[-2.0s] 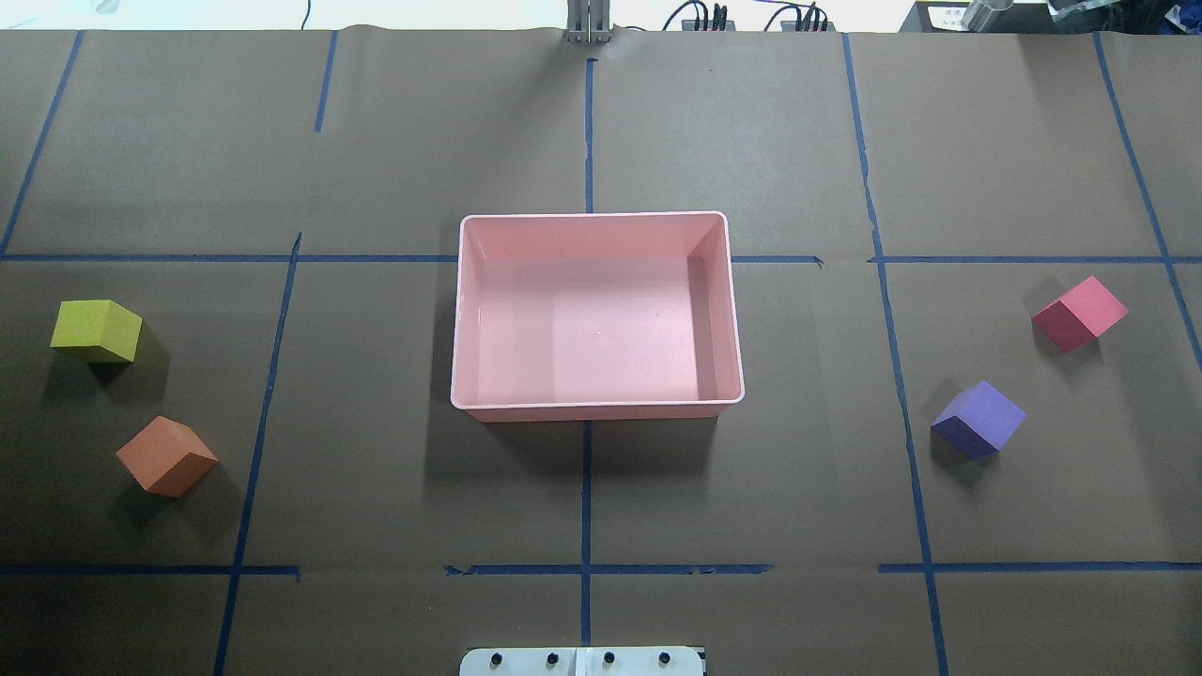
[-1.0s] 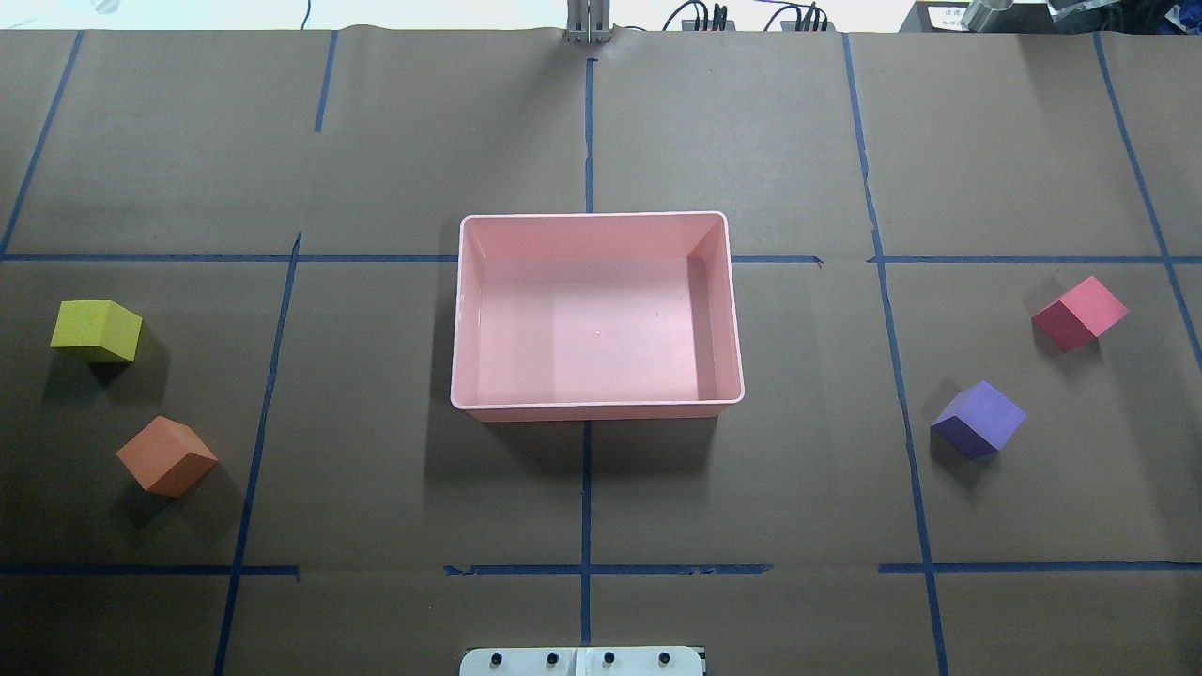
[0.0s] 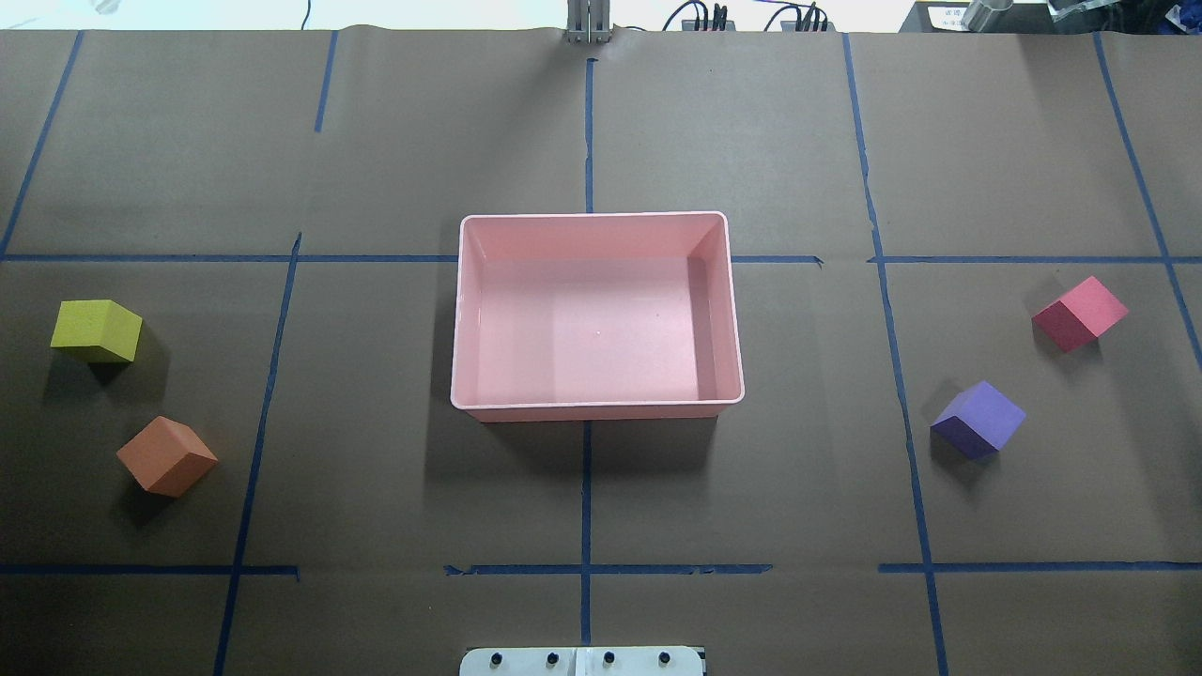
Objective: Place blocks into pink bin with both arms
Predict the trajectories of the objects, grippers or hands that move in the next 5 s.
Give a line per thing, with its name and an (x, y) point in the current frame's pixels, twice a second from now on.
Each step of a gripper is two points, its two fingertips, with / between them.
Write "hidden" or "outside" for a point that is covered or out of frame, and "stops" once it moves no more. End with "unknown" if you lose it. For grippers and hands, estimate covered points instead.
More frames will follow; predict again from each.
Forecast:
yellow block: (96, 330) (96, 330) (97, 331) (113, 327) (180, 302) (302, 261) (446, 255) (554, 331) (595, 368) stops
robot's left gripper: outside/(25, 242) (32, 288)/(102, 288) (55, 321)/(123, 323) (92, 345)/(150, 349) (143, 304)/(186, 306) (253, 230)/(300, 231) (439, 268)/(489, 264) (526, 333)/(577, 329) (506, 332)/(585, 326) (496, 322)/(575, 317) (488, 318)/(567, 313)
robot's right gripper: outside outside outside outside outside outside outside outside (1181, 252)/outside (1132, 282)/(1180, 247) (1097, 311)/(1144, 278)

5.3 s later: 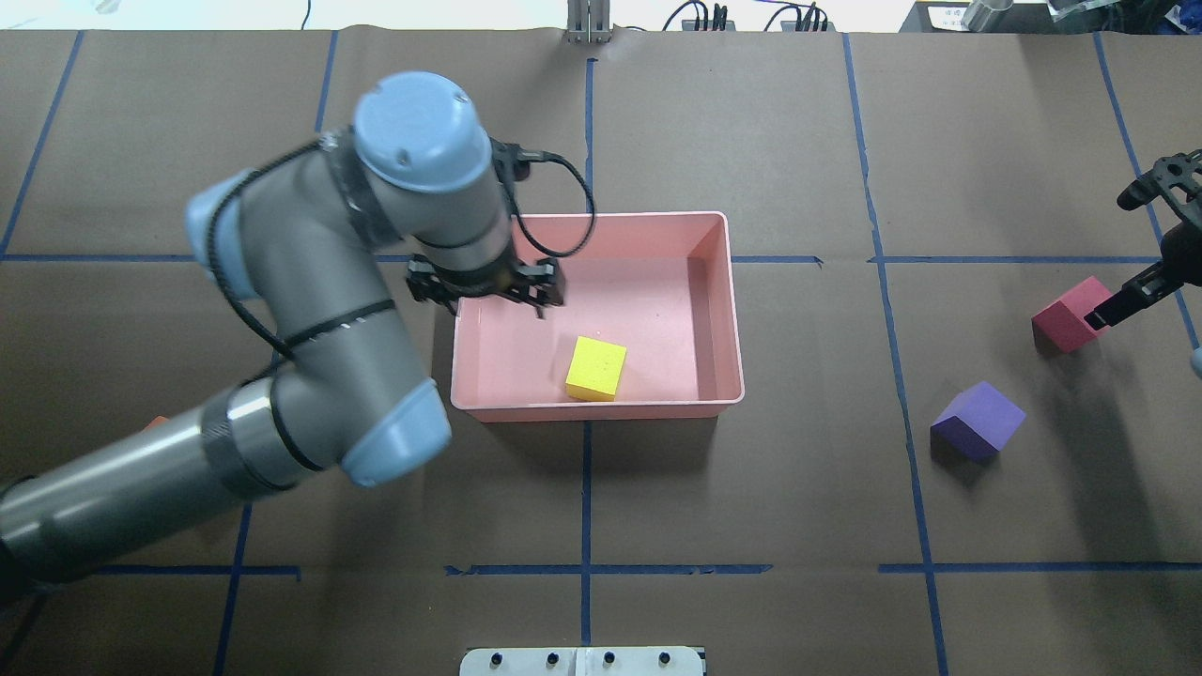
red block: (1080, 314) (1080, 314) (1080, 314) (1079, 313) (995, 280) (864, 277) (713, 301) (665, 357) (669, 366) stops
robot's left gripper: (463, 310)/(541, 311) (302, 236)/(375, 257) (108, 191)/(174, 225) (18, 195)/(84, 231) outside/(4, 262) outside/(22, 290) (53, 332)/(121, 348) (129, 390)/(195, 415) (124, 409)/(184, 449) (124, 410)/(180, 455) (123, 419)/(179, 463)
robot's right gripper: (1091, 323)/(1138, 292) (1080, 328)/(1127, 295) (1059, 325)/(1099, 296) (1053, 328)/(1084, 306) (969, 281)/(1008, 271) (824, 273)/(872, 276) (689, 288)/(741, 297) (639, 281)/(718, 292) (654, 273)/(734, 278) (662, 274)/(742, 278) (668, 276)/(747, 281)

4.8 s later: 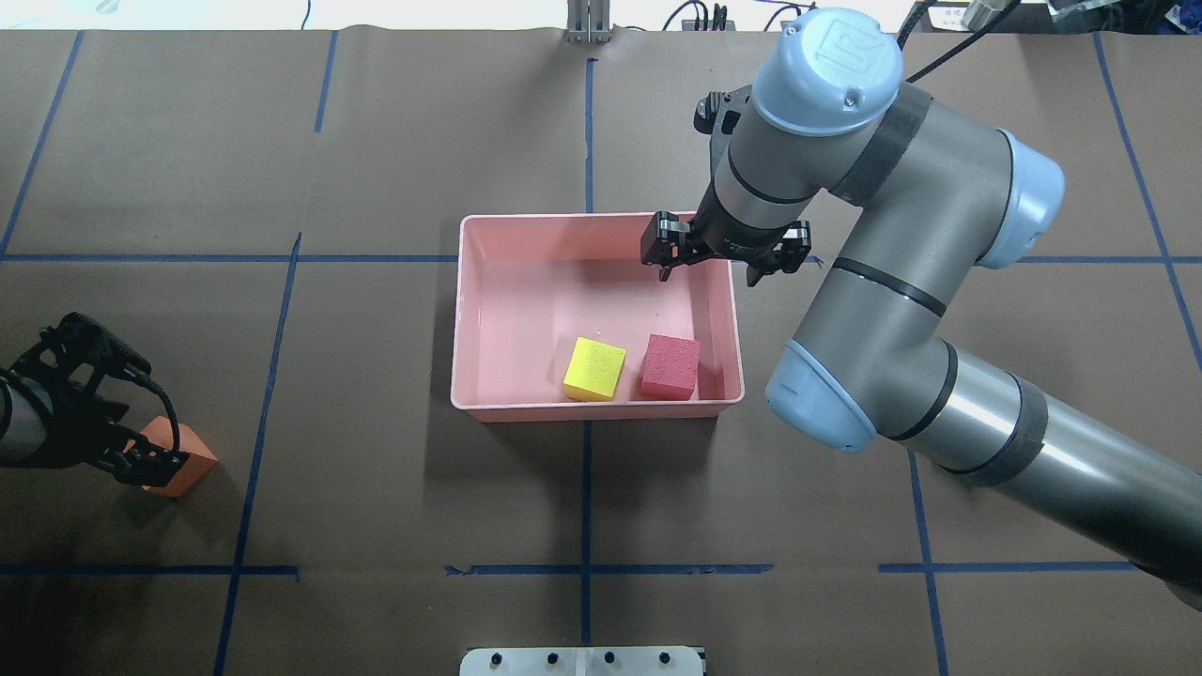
orange block: (167, 456) (167, 456) (168, 456) (172, 464) (204, 452) (287, 383) (364, 343) (532, 334) stops
robot's left gripper: (123, 415)/(179, 460) (122, 424)/(178, 467) (139, 426)/(193, 468) (160, 449)/(196, 478) (174, 444)/(209, 469) (259, 363)/(305, 382) (420, 306)/(474, 310) (469, 272)/(551, 274) (463, 271)/(544, 274) stops
robot's right gripper: (665, 275)/(745, 280) (672, 278)/(751, 283) (680, 281)/(758, 286) (688, 283)/(767, 287) (753, 246)/(831, 241) (883, 240)/(953, 222) (963, 277)/(1024, 250) (973, 313)/(1028, 280) (954, 380)/(1003, 340) (958, 434)/(1004, 390) (962, 450)/(996, 416)

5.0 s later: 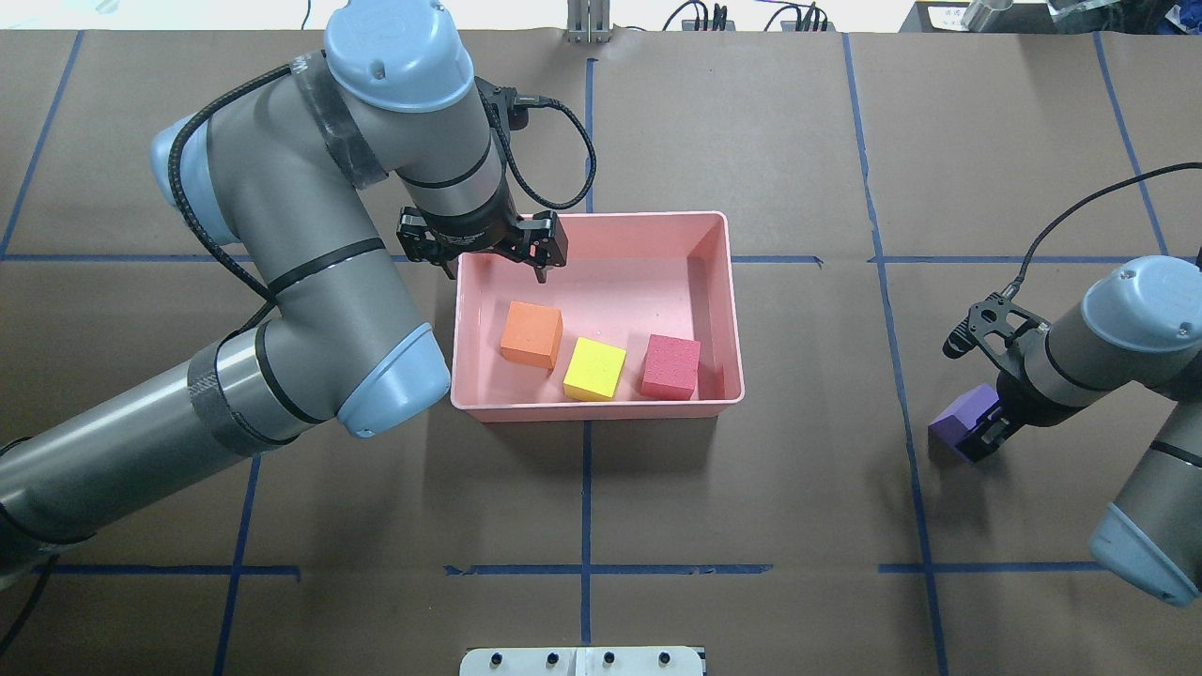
purple block: (975, 421) (963, 418) (903, 377) (802, 322) (663, 259) (657, 308) stops
robot's left gripper: (458, 273)/(539, 276) (391, 239)/(469, 253) (195, 173)/(264, 204) outside outside outside outside outside outside stops
robot's right gripper: (962, 451)/(997, 415) (943, 438)/(973, 409) (846, 373)/(887, 356) (731, 303)/(783, 298) (600, 252)/(659, 258) (573, 233)/(653, 244) (691, 196)/(771, 200) (925, 144)/(995, 132) (1184, 201)/outside outside outside

